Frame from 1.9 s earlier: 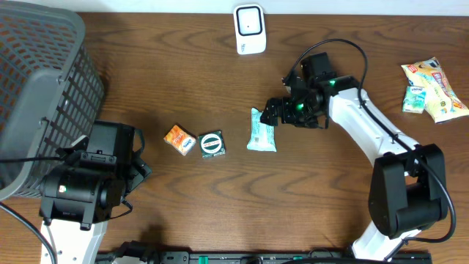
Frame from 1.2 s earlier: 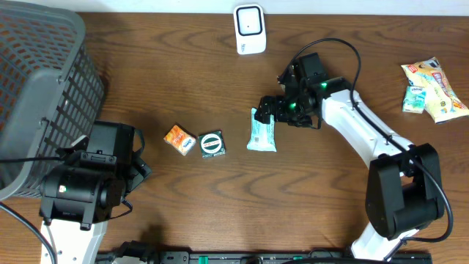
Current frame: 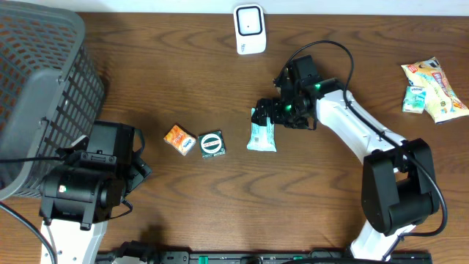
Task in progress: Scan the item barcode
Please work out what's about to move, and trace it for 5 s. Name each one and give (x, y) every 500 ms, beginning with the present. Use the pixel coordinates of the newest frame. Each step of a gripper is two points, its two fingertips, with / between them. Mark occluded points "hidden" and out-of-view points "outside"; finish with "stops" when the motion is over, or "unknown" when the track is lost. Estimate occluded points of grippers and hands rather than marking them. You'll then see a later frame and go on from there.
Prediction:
light teal wipes packet: (262, 131) (262, 131) (262, 131) (262, 131) (259, 132) (274, 109) (275, 89) (270, 80) (269, 76) stops
robot's right gripper: (253, 119)/(282, 122) (255, 125)/(284, 128) (255, 121)/(279, 125) (252, 124)/(269, 128) (259, 129)/(259, 129) (275, 105)/(275, 105) (275, 82)/(275, 82) (271, 76)/(271, 76) (270, 72)/(270, 72) stops

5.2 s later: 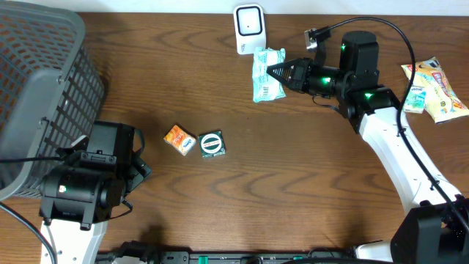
light teal wipes packet: (268, 75) (268, 75) (266, 75) (267, 75) (261, 77) (255, 79) (264, 92) (280, 90) (292, 108) hidden (277, 128)
robot's right gripper: (269, 70)/(269, 70) (269, 70)/(269, 70) (267, 71)/(267, 71) (267, 70)/(267, 70) (268, 70)/(268, 70) (256, 73)/(256, 73) (269, 88)/(269, 88) (288, 90)/(288, 90) (291, 111)/(294, 109) (250, 134)/(266, 121) (270, 104)/(289, 97)

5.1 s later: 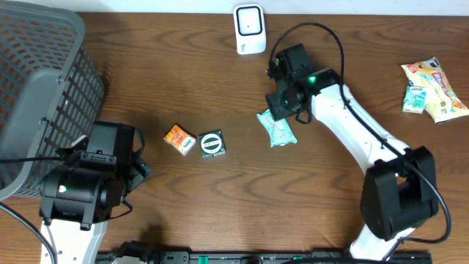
light teal wipes packet: (277, 128) (277, 128) (268, 103) (257, 67) (249, 16) (248, 15) hidden hidden hidden hidden (244, 10)
robot's right gripper: (270, 111)/(288, 104) (273, 130)/(281, 126) (274, 122)/(274, 122) (256, 64)/(256, 64) (254, 6)/(254, 6) (253, 21)/(253, 21) (252, 11)/(252, 10) (250, 16)/(250, 16) (253, 11)/(253, 11) outside (247, 25)/(247, 25)

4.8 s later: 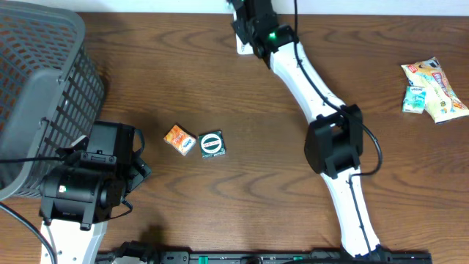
light teal wipes packet: (243, 9) (245, 12) (246, 15) (246, 18) (274, 20) (321, 20) (367, 41) (413, 76) (399, 84) (391, 89) (391, 89)
robot's right gripper: (247, 15)/(247, 15) (253, 16)/(253, 16) outside (253, 13)/(253, 13) (255, 22)/(255, 22) (315, 5)/(315, 5) (392, 46)/(393, 46) (421, 64)/(421, 64) (404, 79)/(431, 80) (366, 24)/(407, 28) (268, 46)/(299, 42)

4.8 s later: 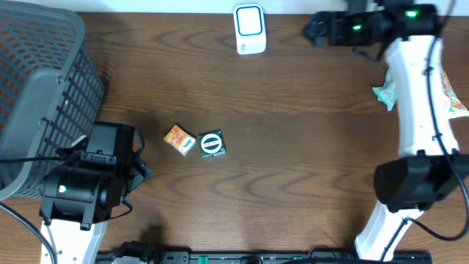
small orange tissue pack: (180, 139) (180, 139) (180, 139) (180, 139) (180, 139) (180, 139) (180, 139) (180, 139) (180, 139) (180, 139) (188, 132)
robot's right gripper: (301, 32)/(334, 32) (239, 62)/(269, 54) (218, 79)/(247, 68) (217, 84)/(245, 74) (195, 114)/(222, 98) (170, 115)/(196, 94) (175, 113)/(193, 98) (165, 140)/(175, 127) (169, 148)/(178, 136) (176, 144)/(183, 134) (184, 136)/(184, 136)

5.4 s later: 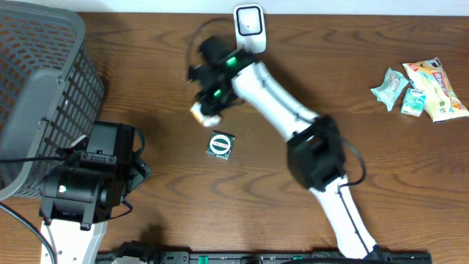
small orange tissue pack: (205, 114) (240, 115) (262, 115) (263, 116) (263, 116) (263, 116) (263, 116) (262, 117) (261, 114) (260, 107) (261, 103)
robot's right gripper: (207, 109)/(207, 109) (247, 107)/(247, 107) (278, 113)/(282, 113) (258, 103)/(288, 99) (257, 103)/(287, 95) (261, 107)/(278, 105) (260, 112)/(272, 110) (265, 117)/(266, 117) (259, 116)/(259, 116) (262, 108)/(262, 108) (266, 106)/(266, 106)

